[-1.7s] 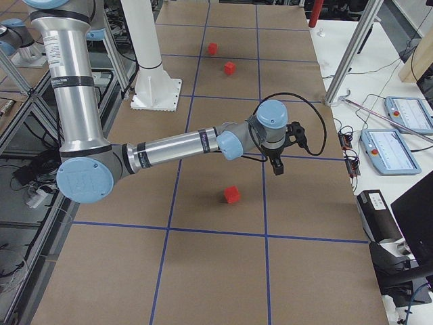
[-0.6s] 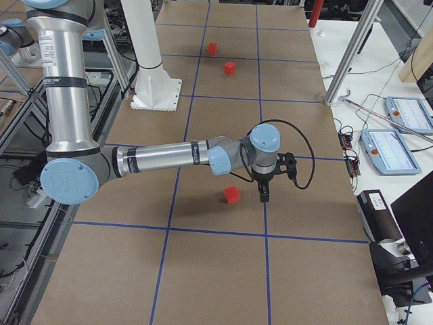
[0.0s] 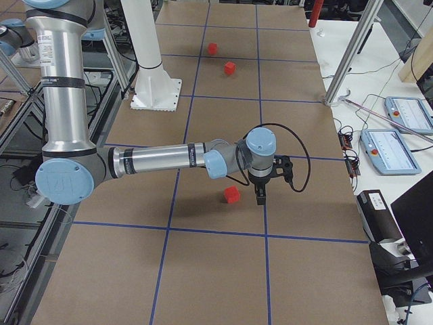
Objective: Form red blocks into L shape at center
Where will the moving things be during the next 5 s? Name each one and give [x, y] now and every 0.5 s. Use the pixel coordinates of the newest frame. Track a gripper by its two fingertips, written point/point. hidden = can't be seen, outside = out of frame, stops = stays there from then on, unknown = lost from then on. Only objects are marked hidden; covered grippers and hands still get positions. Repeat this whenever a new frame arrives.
red block: [231, 195] [231, 195] [231, 195] [231, 195] [231, 195] [235, 177] [244, 142] [246, 112] [242, 96] [236, 93] [233, 93]
robot's right gripper: [257, 180]/[260, 201] [245, 176]/[249, 195] [234, 176]/[239, 194] [229, 182]/[234, 199] [226, 187]/[232, 203] [230, 185]/[234, 194] [246, 142]/[247, 151] [244, 105]/[243, 112] [238, 91]/[237, 97] [234, 90]/[233, 97] [231, 92]/[230, 98]

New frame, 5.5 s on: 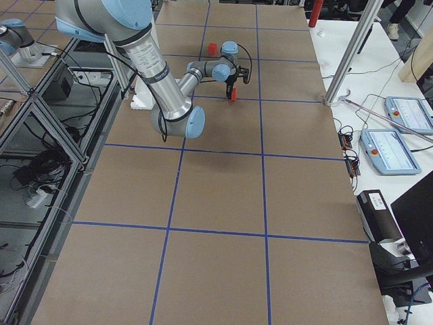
red block: hidden hidden hidden hidden [229, 68] [229, 68] [229, 68] [229, 68] [229, 67] [231, 66] [239, 62]
robot's left gripper: outside/[236, 1] [237, 1]/[236, 5] [239, 17]/[240, 20] [235, 42]/[235, 48] [230, 50]/[228, 58] [231, 54]/[224, 62] [232, 59]/[225, 66] [233, 61]/[226, 69] [232, 64]/[226, 69] [234, 58]/[231, 62] [246, 65]/[244, 70]
robot's right gripper: [230, 92]/[229, 99] [233, 85]/[233, 96] [243, 89]/[241, 102] [245, 108]/[244, 123] [244, 113]/[244, 127] [244, 114]/[244, 128] [245, 116]/[244, 130] [245, 116]/[244, 130] [245, 117]/[244, 131] [245, 117]/[245, 131] [249, 120]/[249, 135]

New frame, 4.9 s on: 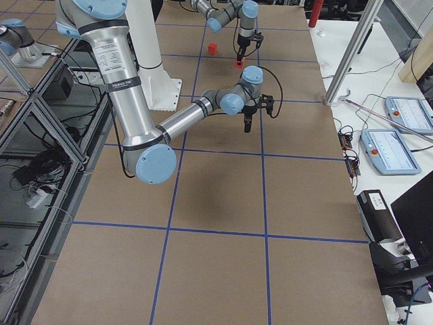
red block: [239, 62] hidden hidden hidden hidden hidden [242, 93] [241, 93] [240, 93] stops
robot's left gripper: [243, 62]/[242, 67] [253, 80]/[252, 85] [246, 87]/[246, 93] [243, 90]/[243, 95] [243, 89]/[242, 95] [242, 89]/[242, 95] [241, 89]/[241, 95] [240, 89]/[240, 95] [238, 89]/[238, 94] stops
robot's right gripper: [248, 118]/[248, 133] [251, 125]/[252, 140] stops

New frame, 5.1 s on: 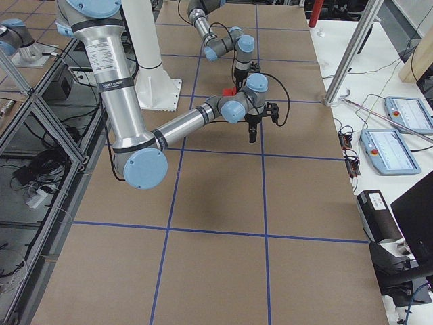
robot's left gripper: [236, 90]/[236, 95] [236, 90]/[236, 95] [235, 88]/[235, 97] [236, 82]/[235, 92] [232, 64]/[229, 71] [227, 43]/[222, 51] [221, 36]/[217, 43] [220, 38]/[217, 45] [218, 41]/[215, 48] [214, 45]/[209, 51] [213, 44]/[209, 50]

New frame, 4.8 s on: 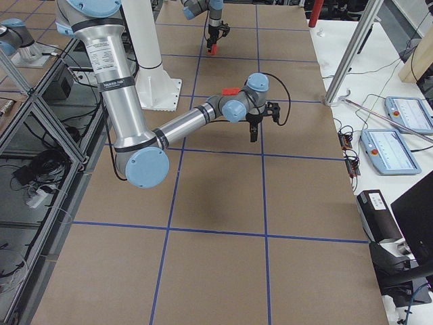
red block: [212, 49] [212, 49] [216, 50] [231, 55] [234, 66] [232, 78] [233, 81] [234, 84] [235, 86] stops
robot's left gripper: [213, 44]/[209, 51] [213, 45]/[209, 50] [217, 41]/[215, 45] [229, 45]/[231, 49] [232, 62]/[239, 65] [227, 77]/[235, 79] [227, 81]/[236, 82] [229, 83]/[237, 84] [230, 85]/[238, 86] stops

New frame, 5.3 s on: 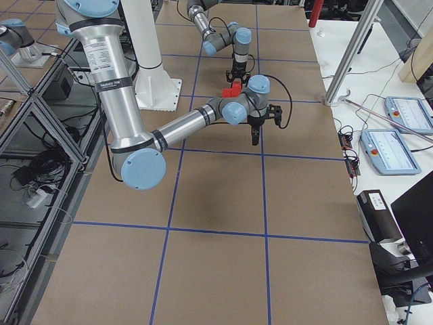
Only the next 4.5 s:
robot's left gripper: [231, 87]/[239, 87] [231, 87]/[239, 88] [230, 87]/[239, 88] [230, 87]/[239, 88] [230, 87]/[238, 88] [227, 86]/[241, 87] [226, 80]/[240, 82] [217, 62]/[229, 66] [224, 40]/[232, 46] [232, 13]/[235, 18]
robot's right gripper: [254, 129]/[254, 144] [254, 129]/[254, 144] [254, 129]/[254, 144] [254, 128]/[255, 143] [254, 128]/[255, 144] [254, 128]/[255, 143] [254, 128]/[255, 144] [257, 129]/[257, 144] [261, 139]/[261, 156] [262, 159]/[263, 178]

